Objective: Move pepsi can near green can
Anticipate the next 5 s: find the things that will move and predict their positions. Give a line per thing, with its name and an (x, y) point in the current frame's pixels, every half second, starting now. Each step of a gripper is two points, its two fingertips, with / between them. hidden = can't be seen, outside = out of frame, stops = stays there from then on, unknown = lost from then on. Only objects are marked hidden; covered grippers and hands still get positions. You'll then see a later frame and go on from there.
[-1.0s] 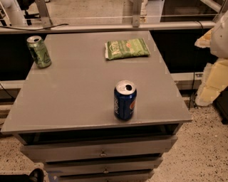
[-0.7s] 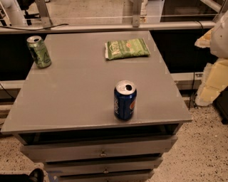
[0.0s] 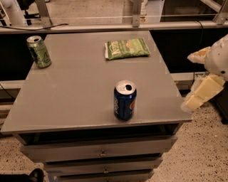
blue pepsi can: (125, 101) (125, 101) (125, 101) (125, 101) (125, 101) (124, 101) (122, 104) (124, 97) (128, 87) (115, 81) (92, 70)
robot gripper: (188, 58)/(183, 108) (175, 70)/(165, 113) (157, 72)/(148, 113) (141, 72)/(132, 113) (130, 77)/(120, 118) (122, 83)/(113, 118) (119, 90)/(112, 111) (121, 82)/(114, 103) (125, 72)/(118, 93) (111, 67)/(104, 87) (89, 57)/(82, 74)

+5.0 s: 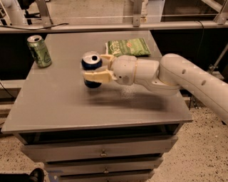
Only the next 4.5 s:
blue pepsi can: (92, 70) (73, 61) (58, 56) (58, 54) (59, 51) (59, 51) (59, 50) (59, 52) stops
robot gripper: (89, 57)/(82, 74) (70, 49)/(64, 65) (54, 44)/(48, 60) (53, 42)/(48, 57) (55, 40)/(51, 55) (54, 40)/(51, 55) (54, 40)/(50, 54) (60, 38)/(53, 60) (65, 35)/(55, 66) (77, 35)/(66, 67)

